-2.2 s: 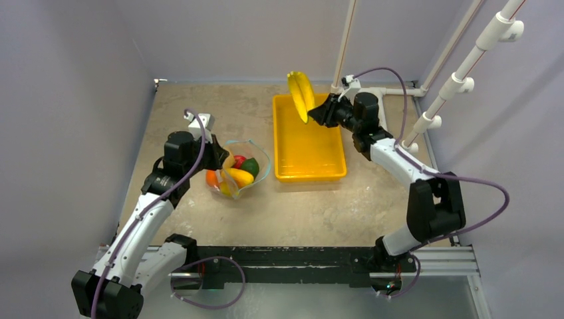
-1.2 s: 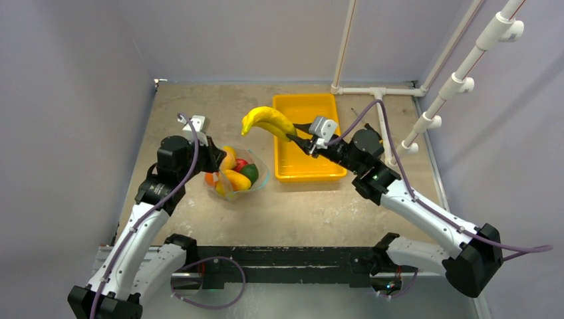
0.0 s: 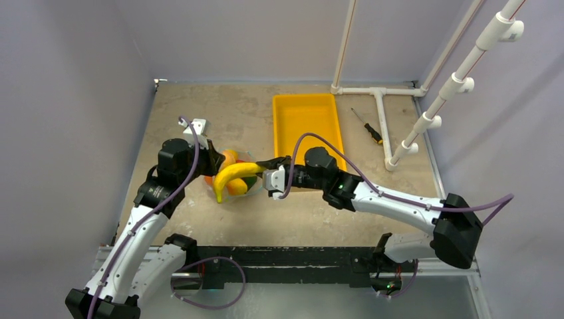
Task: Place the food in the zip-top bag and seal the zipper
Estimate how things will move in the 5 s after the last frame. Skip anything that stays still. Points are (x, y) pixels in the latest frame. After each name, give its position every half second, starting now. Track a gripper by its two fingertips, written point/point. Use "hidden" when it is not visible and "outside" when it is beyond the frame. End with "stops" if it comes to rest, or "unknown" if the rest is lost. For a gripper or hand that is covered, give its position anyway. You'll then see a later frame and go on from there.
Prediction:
yellow banana bunch: (236, 174) (236, 172) (236, 167) (237, 161) (236, 157) (235, 157) (233, 161) (229, 166) (231, 165) (236, 163) (237, 161)
clear zip-top bag with blue zipper: (234, 174) (232, 174) (231, 174) (228, 174) (226, 173) (225, 172) (223, 172) (220, 173) (223, 172) (227, 171) (227, 171)
orange fruit: (211, 179) (211, 179) (210, 180) (208, 183) (208, 185) (207, 185) (204, 183) (200, 176) stops
yellow mango: (235, 185) (235, 184) (236, 182) (238, 176) (237, 171) (236, 170) (233, 172) (226, 174) (226, 175) (229, 175) (231, 174)
dark green avocado: (248, 179) (248, 178) (247, 175) (246, 169) (243, 163) (241, 161) hidden hidden hidden (240, 173) (241, 172)
robot's right gripper: (256, 173)/(256, 165) (254, 175)/(255, 168) (261, 167)/(262, 160) (259, 162)/(262, 156) (261, 160)/(264, 155) (258, 158)/(261, 153) (257, 164)/(260, 159) (249, 165)/(252, 160) (247, 165)/(251, 158) (255, 148)/(266, 138) (258, 166)/(268, 158)

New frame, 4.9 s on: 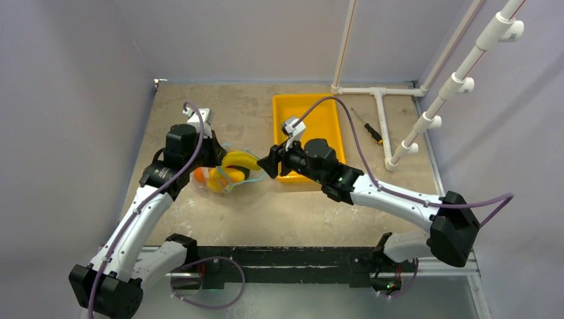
yellow banana bunch: (237, 161) (239, 160) (239, 160) (239, 160) (240, 160) (240, 160) (240, 160) (240, 154) (238, 146) stops
clear zip-top bag with blue zipper: (227, 171) (228, 170) (228, 170) (228, 170) (229, 170) (230, 170) (230, 169) (236, 166) (243, 154) stops
orange fruit: (201, 175) (201, 175) (201, 175) (202, 175) (202, 175) (203, 175) (204, 176) (214, 180) hidden hidden hidden
yellow mango: (231, 174) (232, 174) (232, 174) (233, 174) (234, 174) (234, 174) (234, 173) (238, 172) (250, 168) stops
dark green avocado: (241, 172) (241, 172) (242, 172) (242, 171) (242, 171) (243, 171) (244, 170) (249, 165) (253, 155) stops
robot's left gripper: (226, 151)/(226, 151) (226, 151)/(226, 151) (226, 151)/(226, 151) (226, 151)/(226, 151) (226, 151)/(226, 151) (227, 151)/(227, 151) (227, 151)/(227, 151) (224, 151)/(224, 151) (222, 145)/(222, 145) (236, 148)/(236, 148) (247, 161)/(247, 161)
robot's right gripper: (258, 161)/(269, 153) (258, 179)/(268, 176) (256, 180)/(265, 179) (258, 168)/(267, 168) (260, 171)/(268, 173) (259, 174)/(267, 177) (255, 171)/(261, 174) (259, 164)/(259, 164) (252, 134)/(252, 134) (249, 140)/(249, 140) (249, 152)/(249, 152)

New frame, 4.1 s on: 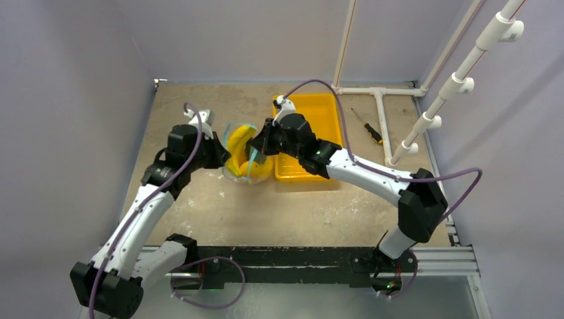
yellow banana bunch: (239, 146) (238, 147) (238, 148) (238, 149) (244, 151) (243, 151) (241, 152) (244, 155) (247, 157) stops
clear zip-top bag with blue zipper: (246, 153) (243, 152) (240, 151) (241, 152) (252, 159) (250, 159) (248, 159) (248, 162) stops
yellow mango: (253, 168) (249, 170) (246, 171) (246, 173) (257, 179) (256, 180) (254, 180) (253, 183) stops
dark green avocado: (255, 154) (254, 155) (253, 155) (253, 158) (255, 165) (254, 165) (254, 165) (255, 168) (256, 171) stops
robot's left gripper: (230, 154)/(230, 154) (234, 132)/(234, 132) (246, 155)/(246, 155) (244, 142)/(244, 142) (245, 154)/(245, 154) (243, 155)/(243, 155) (239, 156)/(239, 156) (234, 157)/(234, 157) stops
robot's right gripper: (250, 143)/(250, 143) (249, 133)/(249, 133) (249, 152)/(249, 152) (246, 143)/(246, 143) (244, 149)/(244, 149) (242, 150)/(244, 150) (241, 148)/(251, 145) (255, 158)/(268, 150) (254, 187)/(266, 175) (255, 190)/(264, 181) (254, 197)/(261, 191)

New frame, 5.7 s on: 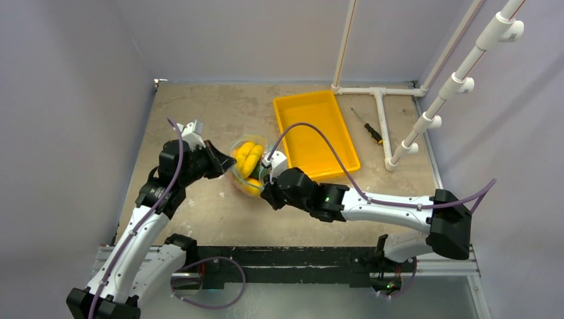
yellow banana bunch: (248, 158) (244, 160) (238, 173) (231, 187) (227, 202) (231, 221) (236, 229) (240, 230) (241, 229) (241, 225) (237, 217)
clear zip-top bag with blue zipper: (250, 167) (248, 167) (246, 180) (240, 193) (235, 205) (239, 216) (244, 222) (244, 221) (242, 218) (241, 212) (238, 207)
orange fruit: hidden (242, 193) (241, 208) (247, 218) (255, 227) (264, 235) (274, 240) (276, 232) (276, 224) (276, 216) (274, 208)
yellow mango: (252, 186) (249, 185) (242, 195) (244, 206) (250, 215) (256, 223) (262, 226) (265, 220) (264, 212) (263, 204) (262, 196)
dark green avocado: (258, 173) (253, 168) hidden hidden (240, 194) (240, 204) (244, 208) (244, 210) (242, 210) (241, 202) (239, 196)
yellow-orange peach: hidden hidden (259, 204) (261, 206) (265, 209) (270, 213) (275, 216) (276, 211) (272, 205) (271, 197) (269, 191)
robot's left gripper: (235, 160)/(235, 160) (228, 154)/(231, 153) (206, 138)/(223, 138) (205, 135)/(223, 140) (230, 151)/(240, 167) (249, 177)/(249, 197) (255, 192)/(249, 213) (255, 192)/(254, 205) (251, 191)/(251, 202) (246, 187)/(249, 204) (243, 187)/(245, 192)
robot's right gripper: (262, 194)/(262, 194) (255, 179)/(255, 179) (246, 179)/(246, 179) (241, 182)/(241, 182) (241, 195)/(241, 195) (247, 202)/(247, 202) (249, 200)/(249, 200) (253, 197)/(253, 197) (252, 193)/(252, 193) (249, 180)/(249, 180) (246, 174)/(246, 174)

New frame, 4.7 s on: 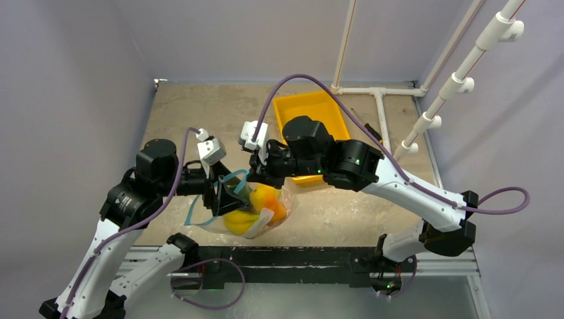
yellow banana bunch: (241, 221) (234, 214) (230, 216) (231, 219) (230, 220) (230, 222) (230, 223) (230, 223) (234, 220) (239, 225) (239, 225)
clear zip-top bag with blue zipper: (241, 207) (236, 206) (230, 206) (229, 208) (228, 209) (227, 210) (227, 211) (228, 212) (237, 212) (244, 218) (245, 219)
orange fruit: (277, 211) (272, 205) (265, 207) (265, 211) (266, 213) (266, 215) (267, 218) (267, 219) (273, 218) (279, 225) (279, 226)
yellow mango: (263, 199) (261, 194) (257, 192) (257, 196) (258, 198) (259, 202) (259, 204) (259, 205) (262, 208) (267, 216) (266, 217)
dark green avocado: (240, 196) (238, 196) (235, 197) (237, 200) (237, 201) (237, 203) (237, 204) (237, 204) (240, 203) (244, 210) (244, 211)
yellow-orange peach: (271, 193) (267, 189) (262, 187) (263, 189) (264, 189) (264, 192) (264, 196) (264, 197) (269, 200) (275, 209) (276, 210)
robot's left gripper: (243, 184)/(249, 202) (243, 186)/(243, 186) (241, 188)/(241, 188) (241, 190)/(241, 190) (241, 191)/(241, 191) (241, 192)/(241, 192) (241, 192)/(241, 192) (241, 194)/(241, 194) (241, 190)/(242, 193) (239, 183)/(243, 193) (250, 187)/(251, 197)
robot's right gripper: (247, 175)/(247, 175) (246, 174)/(246, 174) (253, 174)/(259, 156) (258, 194)/(262, 171) (251, 195)/(252, 174) (243, 193)/(243, 183) (240, 190)/(240, 186) (239, 188)/(239, 188) (239, 188)/(239, 188) (243, 199)/(243, 199) (243, 202)/(243, 202)

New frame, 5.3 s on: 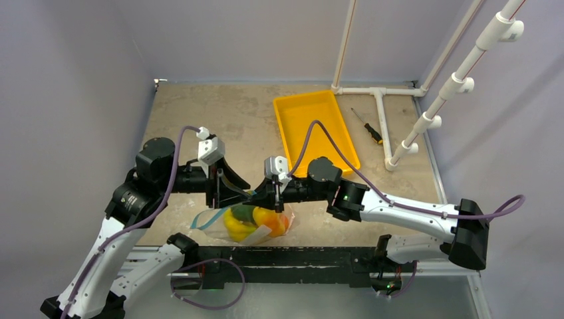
robot's left gripper: (252, 189)/(253, 197) (253, 193)/(253, 194) (250, 194)/(250, 194) (246, 194)/(246, 195) (249, 194)/(249, 195) (249, 195)/(249, 195) (250, 195)/(250, 196) (247, 201)/(247, 201) (247, 199)/(248, 200) (250, 197)/(250, 198) (252, 195)/(252, 195)
robot's right gripper: (242, 203)/(242, 203) (242, 203)/(242, 203) (244, 197)/(244, 197) (247, 195)/(247, 195) (244, 209)/(244, 192) (240, 210)/(240, 202) (246, 199)/(246, 199) (258, 180)/(259, 175) (255, 196)/(254, 177) (251, 203)/(249, 186) (247, 210)/(243, 195)

